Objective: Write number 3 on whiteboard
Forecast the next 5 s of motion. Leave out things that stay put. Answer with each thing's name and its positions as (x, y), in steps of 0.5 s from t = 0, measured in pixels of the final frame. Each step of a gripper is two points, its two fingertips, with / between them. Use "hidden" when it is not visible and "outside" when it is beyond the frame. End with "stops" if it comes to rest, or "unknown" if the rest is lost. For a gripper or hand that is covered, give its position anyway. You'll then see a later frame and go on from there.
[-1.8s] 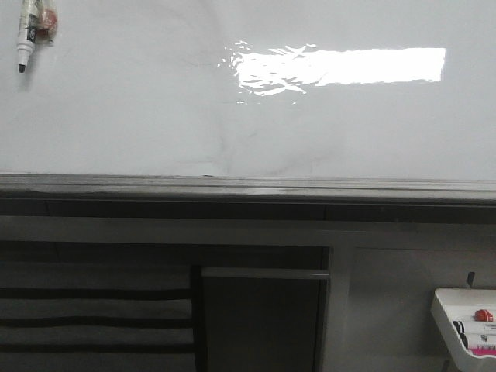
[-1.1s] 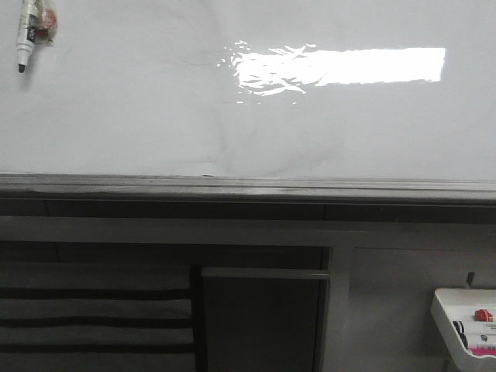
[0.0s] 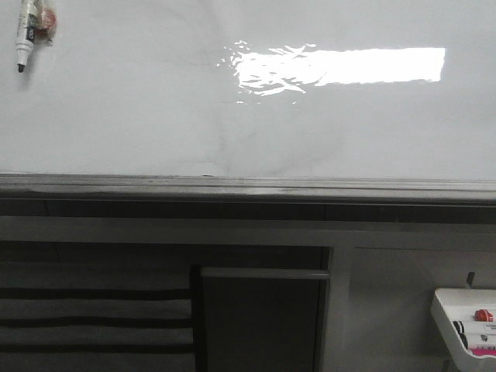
black whiteboard marker with taped red magnet: (30, 12) (30, 12) (30, 12) (30, 12) (30, 12) (30, 12) (34, 14) (32, 15) (20, 9) (90, 2) (118, 8)
left gripper: outside outside outside outside (5, 35)/(0, 0) (38, 45)/(33, 10) (54, 52)/(55, 17) (36, 51)/(43, 17) (12, 45)/(13, 20) (71, 53)/(77, 33) (79, 82)/(84, 59)

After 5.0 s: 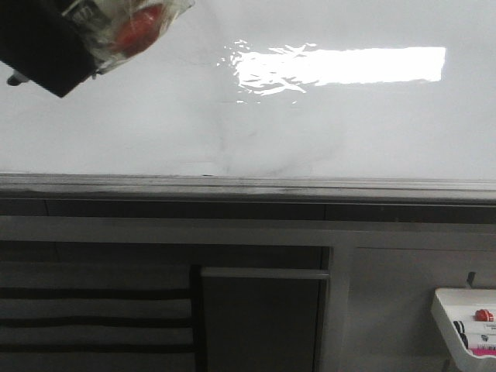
black whiteboard marker with taped red magnet: (118, 8) (118, 6) (120, 5) (122, 3) (163, 2) (214, 1) (311, 3) (477, 10) (391, 4) (351, 5) (354, 13)
left gripper: (79, 82)/(84, 59) (80, 81)/(84, 57) (82, 79)/(87, 56) (85, 78)/(89, 55) (88, 62)/(94, 38) (92, 43)/(101, 18) (95, 31)/(105, 6) outside outside outside outside

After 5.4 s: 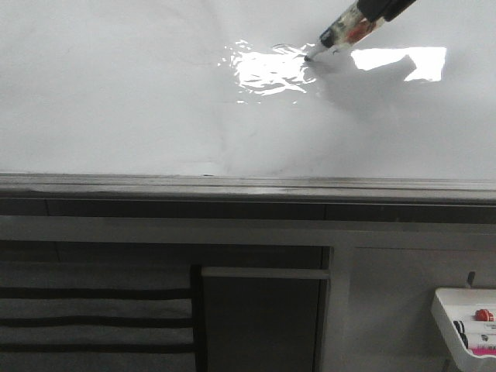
black whiteboard marker with taped red magnet: (357, 19) (309, 37) (288, 46) (258, 10) (204, 0) (190, 0) (192, 0) (187, 0) (136, 11) (85, 23) (41, 34)
left gripper: outside outside outside outside (87, 46)/(93, 17) (113, 46)/(118, 17) (148, 46)/(153, 17) (171, 43)/(175, 15) (123, 53)/(125, 21) (74, 64)/(76, 29) (33, 74)/(33, 35)
right gripper: (364, 12)/(386, 17) (317, 32)/(340, 36) (297, 42)/(321, 46) outside outside outside outside outside outside outside outside

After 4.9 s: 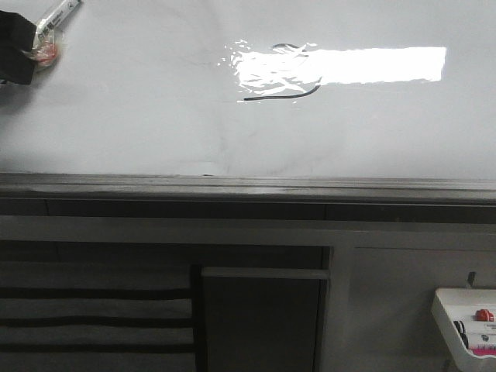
black whiteboard marker with taped red magnet: (41, 33) (38, 44) (36, 51) stops
left gripper: (32, 74)/(33, 36) (40, 72)/(32, 33) (44, 71)/(32, 31) outside outside outside outside outside outside outside outside

